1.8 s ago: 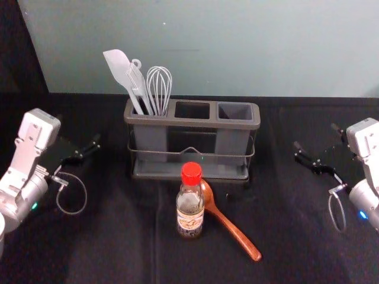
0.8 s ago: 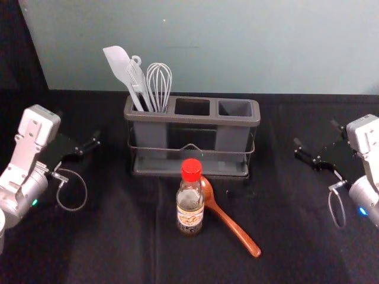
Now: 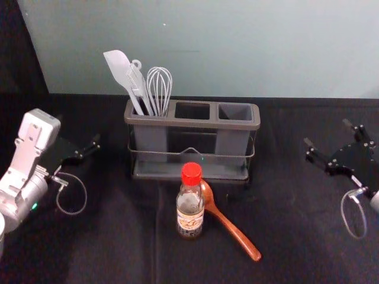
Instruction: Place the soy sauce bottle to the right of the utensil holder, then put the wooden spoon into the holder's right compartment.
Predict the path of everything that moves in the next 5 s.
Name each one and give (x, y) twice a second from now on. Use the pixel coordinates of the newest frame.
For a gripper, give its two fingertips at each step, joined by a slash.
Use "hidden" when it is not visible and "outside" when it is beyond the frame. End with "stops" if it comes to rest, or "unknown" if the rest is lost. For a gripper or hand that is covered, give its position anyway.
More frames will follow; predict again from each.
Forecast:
soy sauce bottle with red cap: (190, 202) (190, 202) (190, 202) (190, 202) (190, 202) (190, 202) (191, 202) (192, 200) (194, 199) (211, 192) (269, 179)
robot's right gripper: (306, 141)/(342, 123) (292, 179)/(321, 152) (250, 213)/(269, 176) (209, 217)/(226, 177) (187, 205)/(203, 166) (174, 192)/(192, 156) (171, 190)/(189, 154) (174, 183)/(186, 160) (177, 178)/(184, 164) (193, 169)/(200, 154) (268, 155)/(277, 141)

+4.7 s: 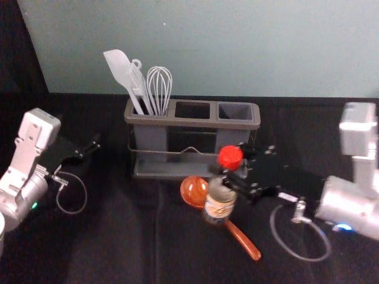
soy sauce bottle with red cap: (223, 188) (299, 173) (309, 154) (296, 146) (289, 142) (285, 141) stops
robot's right gripper: (215, 165)/(223, 149) (293, 147)/(303, 134) (302, 129)/(312, 119) (290, 120)/(300, 112) (283, 118)/(293, 110) (278, 117)/(288, 109) (278, 117)/(289, 109) (272, 122)/(295, 104) (272, 123)/(298, 103) (283, 111)/(313, 87) (245, 135)/(272, 104)

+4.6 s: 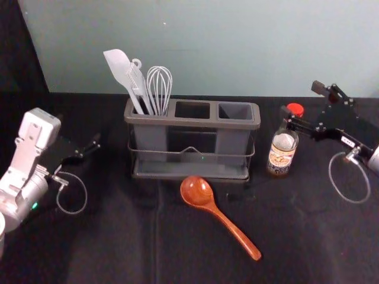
robot's right gripper: (281, 110)/(311, 86) (228, 150)/(254, 117) (188, 186)/(215, 157) (185, 201)/(212, 177) (186, 203)/(214, 180) (185, 205)/(213, 183) (184, 206)/(211, 184) (182, 206)/(209, 184) (182, 206)/(209, 184) (184, 204)/(207, 186) (184, 204)/(207, 185)

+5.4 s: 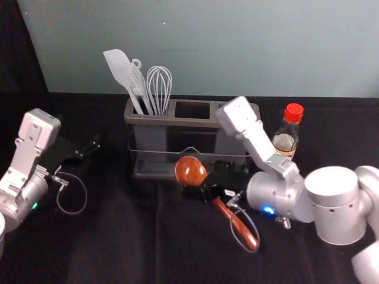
wooden spoon: (213, 197) (220, 137) (228, 76) (223, 39) (218, 37) (219, 52) (223, 68) (230, 83) (237, 99) (235, 107) (232, 112)
robot's right gripper: (179, 185)/(202, 165) (183, 132)/(208, 110) (201, 53)/(231, 33) (195, 19)/(225, 2) (190, 20)/(219, 4) (190, 34)/(217, 19) (196, 46)/(223, 30) (213, 58)/(240, 42) (224, 81)/(251, 65) (221, 95)/(247, 81) (221, 96)/(247, 82)

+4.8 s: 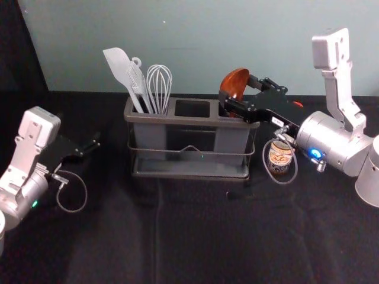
robot's right gripper: (221, 96)/(247, 82) (220, 97)/(249, 81) (219, 98)/(250, 80) (237, 83)/(272, 67) (285, 94)/(327, 80) (311, 121)/(354, 110) (295, 151)/(334, 141) (293, 162)/(331, 153) (292, 167)/(330, 157) stops

